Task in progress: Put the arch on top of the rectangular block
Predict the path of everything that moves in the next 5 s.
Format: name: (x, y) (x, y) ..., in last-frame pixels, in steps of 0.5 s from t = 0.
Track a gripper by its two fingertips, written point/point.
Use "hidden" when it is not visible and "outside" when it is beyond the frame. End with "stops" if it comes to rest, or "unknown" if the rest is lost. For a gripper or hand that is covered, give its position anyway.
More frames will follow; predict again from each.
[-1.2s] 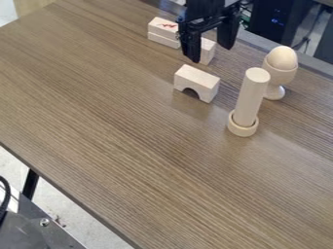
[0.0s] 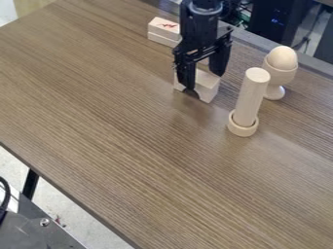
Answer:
wooden arch block: (197, 83) (188, 84) (201, 41) (197, 8) (177, 6) (172, 10) (167, 10) (166, 9) (166, 9) (166, 10) (166, 12)
black robot gripper: (189, 88)/(217, 75) (181, 96)/(201, 81) (195, 53)/(210, 37) (192, 21)/(205, 7) (174, 19)/(185, 5) (169, 24)/(179, 10) (165, 23)/(175, 9) (164, 22)/(174, 8) (165, 22)/(175, 8) (164, 23)/(174, 9) (164, 25)/(174, 11)

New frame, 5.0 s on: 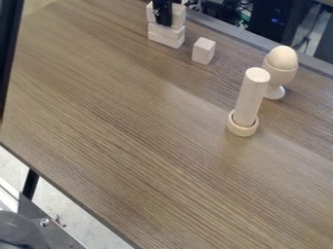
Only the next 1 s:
black robot gripper: (164, 25)/(174, 11) (164, 26)/(176, 10) (164, 22)/(180, 5)

